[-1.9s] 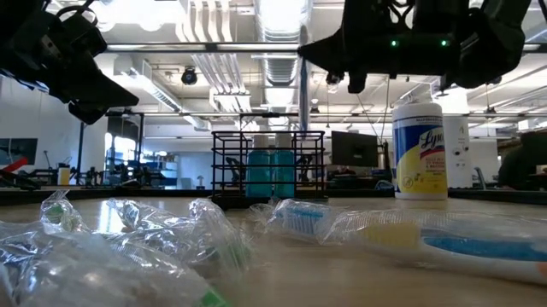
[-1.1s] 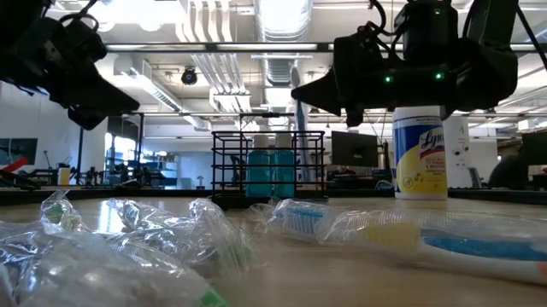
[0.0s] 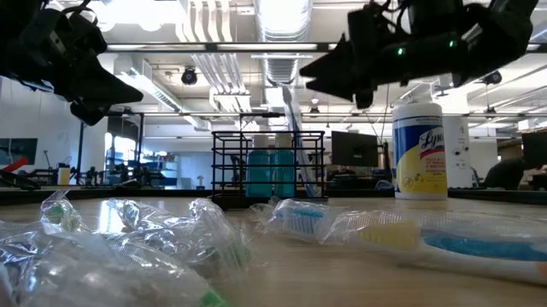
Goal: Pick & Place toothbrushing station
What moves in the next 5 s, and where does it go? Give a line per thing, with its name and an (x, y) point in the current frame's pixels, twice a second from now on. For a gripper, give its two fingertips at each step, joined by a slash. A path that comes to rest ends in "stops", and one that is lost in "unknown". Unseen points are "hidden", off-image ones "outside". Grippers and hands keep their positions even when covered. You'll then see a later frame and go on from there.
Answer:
wrapped blue toothbrush: (368, 214) (368, 214) (370, 214) (391, 212) (400, 211) (395, 211) (367, 211) (340, 211) (329, 211) (329, 211) (333, 208)
robot's left gripper: (138, 101)/(138, 101) (139, 95)/(139, 95) (143, 84)/(143, 84) (143, 82)/(143, 82) (143, 79)/(143, 79) (143, 79)/(143, 79) (143, 79)/(143, 79) (142, 83)/(142, 83) (144, 76)/(144, 76) stops
robot's right gripper: (299, 71)/(305, 83) (358, 73)/(356, 88) (407, 152)/(397, 162) (434, 250)/(414, 239) (400, 136)/(391, 137) (417, 180)/(402, 177) (422, 249)/(406, 234) (351, 116)/(351, 116) (332, 91)/(332, 91) (339, 218)/(332, 211) (344, 247)/(340, 243)

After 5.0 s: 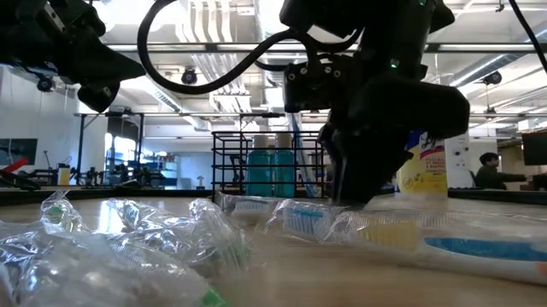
wrapped blue toothbrush: (333, 208) (280, 78) (268, 48) (261, 30) (259, 28) (247, 12) (237, 38) (228, 76) (224, 104) (225, 117) (227, 131)
robot's left gripper: (143, 76)/(143, 76) (142, 68)/(142, 68) (177, 25)/(169, 14) outside outside outside outside (217, 51)/(217, 50) (234, 92)/(234, 91) (243, 117)/(243, 117) (238, 111)/(242, 107)
robot's right gripper: (344, 247)/(340, 243) (267, 75)/(267, 76) outside (239, 4)/(239, 5) (238, 1)/(238, 2) outside (287, 23)/(286, 30) (323, 62)/(323, 62) (328, 72)/(328, 72) stops

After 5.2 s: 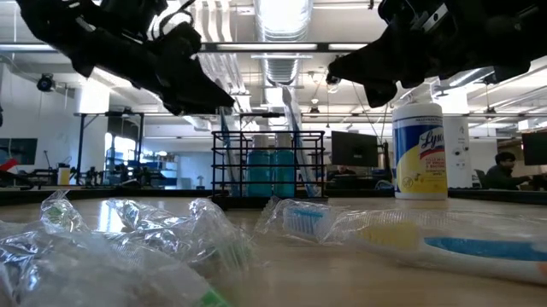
wrapped blue and white toothbrush: (423, 238) (423, 238) (423, 238) (423, 238) (423, 238) (423, 238) (425, 237) (434, 233) (449, 227) (407, 168) (302, 25)
robot's left gripper: (228, 104)/(231, 97) (162, 71)/(152, 56) (145, 60)/(144, 60) (138, 58)/(137, 57) (139, 66)/(138, 65) (137, 75)/(136, 74) (137, 72)/(136, 71) (137, 72)/(136, 71) (137, 72)/(136, 71) (138, 66)/(137, 65) (157, 19)/(144, 5)
robot's right gripper: (328, 70)/(328, 70) (329, 69)/(329, 69) (329, 78)/(329, 78) (348, 125)/(348, 125) (379, 85)/(379, 86) (391, 176)/(382, 184) (370, 211)/(363, 214) (386, 246)/(379, 242) (402, 237)/(399, 234) (342, 147)/(342, 147) outside

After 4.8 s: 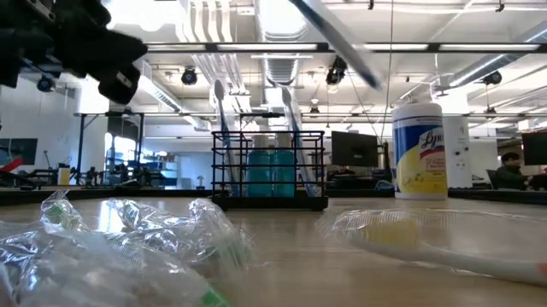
wrapped blue and white toothbrush: (329, 34) (261, 10) hidden hidden (248, 21) (226, 38) (217, 67) (224, 94) (231, 122) (233, 128) (233, 128)
robot's left gripper: (145, 44)/(140, 39) outside outside outside outside outside (218, 53)/(218, 52) (236, 96)/(236, 95) (241, 121)/(242, 120) (237, 89)/(236, 77) (156, 12)/(146, 2)
robot's right gripper: outside outside outside outside outside outside (310, 25)/(309, 30) (341, 21)/(339, 24) (341, 11)/(339, 14) stops

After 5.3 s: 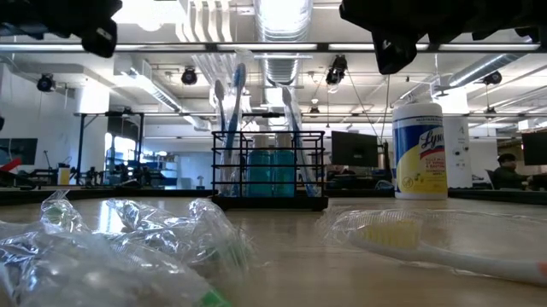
wrapped orange toothbrush with yellow bristles: (449, 247) (449, 247) (449, 247) (456, 244) (466, 240) (476, 230) (462, 209) (332, 24) (300, 47) (304, 97) (302, 126)
robot's left gripper: (125, 19)/(124, 19) (117, 51)/(116, 50) (117, 50)/(116, 49) (117, 50)/(116, 49) (117, 50)/(116, 49) (117, 50)/(116, 49) (117, 50)/(116, 49) (118, 54)/(116, 53) stops
robot's right gripper: (341, 8)/(339, 11) (370, 38)/(368, 42) (457, 49)/(450, 65) (530, 150)/(473, 184) (517, 288)/(463, 263) (509, 289)/(483, 274) (453, 223)/(452, 223) outside (296, 5)/(296, 6) (297, 65)/(297, 65) (293, 104)/(293, 104)

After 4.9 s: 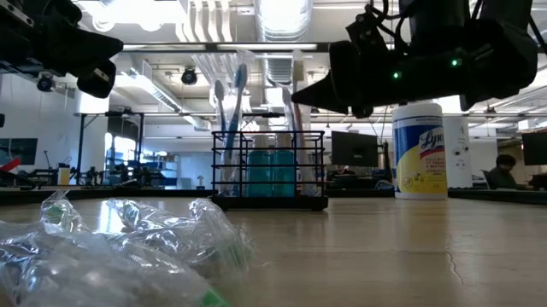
wrapped orange toothbrush with yellow bristles: (302, 125) (303, 130) (306, 131) (314, 132) stops
wrapped purple toothbrush: (195, 225) (195, 225) (195, 225) (195, 225) (195, 225) (195, 225) (207, 226) (234, 228) (244, 228) (265, 205) (244, 114)
robot's right gripper: (293, 98)/(293, 98) (293, 107)/(295, 107) (295, 92)/(305, 95) (315, 47)/(324, 54) (300, 23)/(306, 35) (210, 80)/(232, 96) (195, 197)/(223, 197) (185, 201)/(217, 202) (201, 221)/(234, 220) (211, 231)/(218, 230) (175, 104)/(176, 105)

